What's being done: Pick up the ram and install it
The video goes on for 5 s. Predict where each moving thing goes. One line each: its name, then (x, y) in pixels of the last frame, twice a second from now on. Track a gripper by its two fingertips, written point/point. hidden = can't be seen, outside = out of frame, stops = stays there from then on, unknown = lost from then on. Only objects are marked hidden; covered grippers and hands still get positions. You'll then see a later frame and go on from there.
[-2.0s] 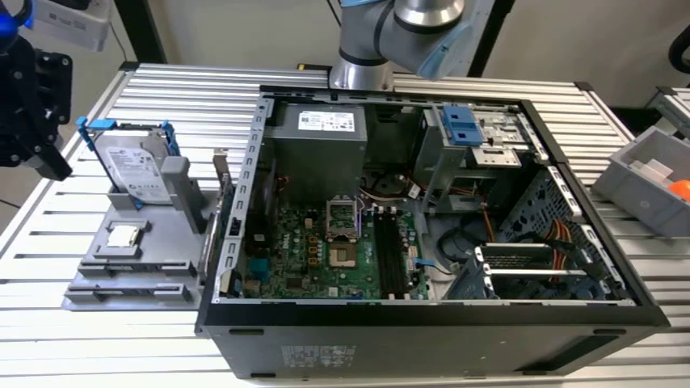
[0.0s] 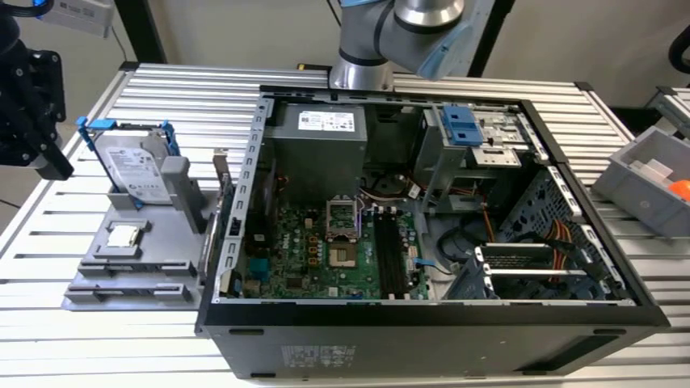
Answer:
gripper: (58, 176)/(58, 176) (58, 176)/(58, 176) (58, 176)/(58, 176) (58, 176)/(58, 176) (58, 176)/(58, 176) (69, 134)/(27, 204) (69, 134)/(27, 204) (69, 134)/(28, 205) (71, 136)/(29, 206) (72, 139)/(32, 209) (74, 141)/(34, 211)

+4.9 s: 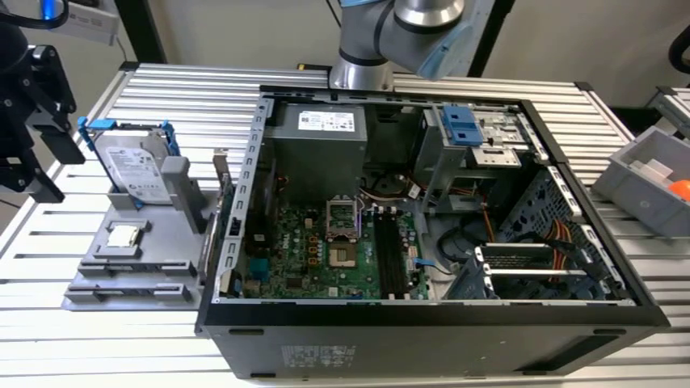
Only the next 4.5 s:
gripper: (74, 141)/(33, 211) (76, 143)/(36, 213) (78, 146)/(38, 216) (80, 149)/(41, 219) (82, 152)/(43, 221) (84, 154)/(45, 223) (86, 156)/(47, 225) (88, 158)/(48, 227) (91, 162)/(52, 230) (95, 164)/(57, 233)

